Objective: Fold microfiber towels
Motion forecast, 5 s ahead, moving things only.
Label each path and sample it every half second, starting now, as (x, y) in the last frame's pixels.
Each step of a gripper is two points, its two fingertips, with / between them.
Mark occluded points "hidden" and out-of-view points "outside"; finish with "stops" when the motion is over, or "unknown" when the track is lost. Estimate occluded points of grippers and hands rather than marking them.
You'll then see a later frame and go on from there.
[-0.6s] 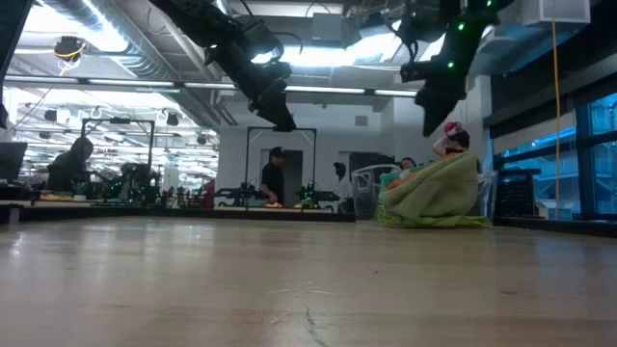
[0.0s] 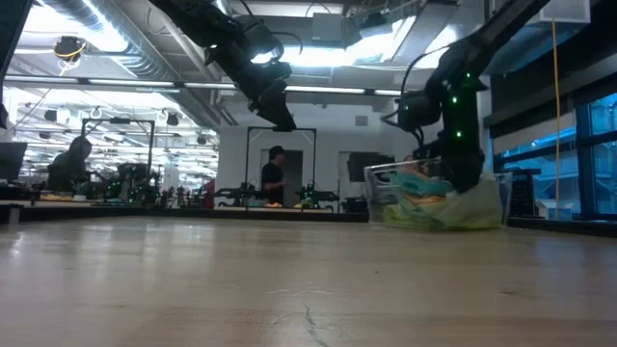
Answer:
clear plastic bin: (438, 195) (438, 195) (438, 195) (441, 195) (450, 195) (459, 195) (460, 195) (456, 195) (452, 195) (463, 195) (466, 195)
yellow-green microfiber towel: (451, 207) (452, 205) (453, 204) (456, 203) (463, 205) (470, 207) (470, 207) (467, 208) (463, 208) (474, 208) (476, 208)
teal microfiber towel: (424, 192) (426, 192) (428, 193) (432, 193) (440, 195) (448, 196) (449, 197) (445, 197) (440, 198) (452, 197) (455, 197)
orange microfiber towel: (428, 196) (432, 195) (437, 194) (442, 194) (449, 196) (456, 198) (456, 199) (451, 200) (445, 200) (458, 200) (461, 200)
robot's left gripper: (289, 128)/(294, 128) (289, 128)/(294, 128) (288, 133)/(292, 133) (287, 139)/(291, 141) stops
robot's right gripper: (464, 207)/(467, 199) (436, 160)/(444, 155) (409, 203)/(416, 198) (418, 185)/(427, 181) (480, 181)/(491, 176) (494, 202)/(506, 194) (452, 188)/(466, 183) (468, 144)/(480, 138) (461, 191)/(473, 185) (470, 188)/(482, 180) (506, 135)/(518, 130)

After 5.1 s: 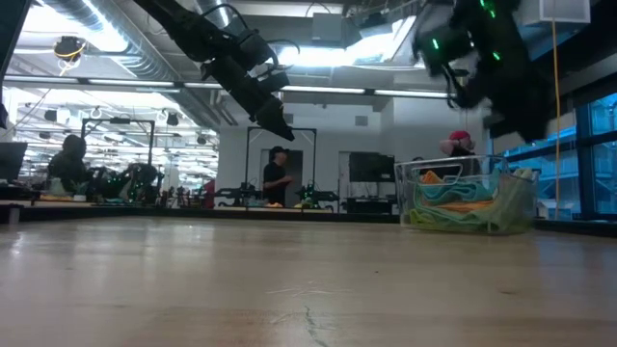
clear plastic bin: (466, 195) (452, 195) (438, 196) (424, 197) stops
yellow-green microfiber towel: (476, 208) (460, 207) (443, 206) (427, 205) stops
teal microfiber towel: (455, 197) (437, 195) (418, 194) (400, 193) stops
orange microfiber towel: (461, 200) (443, 196) (426, 191) (409, 186) stops
robot's left gripper: (289, 137)/(292, 139) (289, 137)/(293, 139) (289, 137)/(293, 139) (284, 138)/(288, 141) (267, 140)/(271, 139) (255, 63)/(254, 49) (221, 25)/(210, 2) (200, 56)/(185, 36) (190, 83)/(173, 65) stops
robot's right gripper: (526, 138)/(537, 135) (497, 215)/(508, 211) (436, 204)/(454, 203) (445, 209)/(460, 210) (431, 149)/(437, 155) (450, 127)/(455, 134) (516, 29)/(495, 59) (506, 43)/(485, 63) (506, 56)/(484, 74) stops

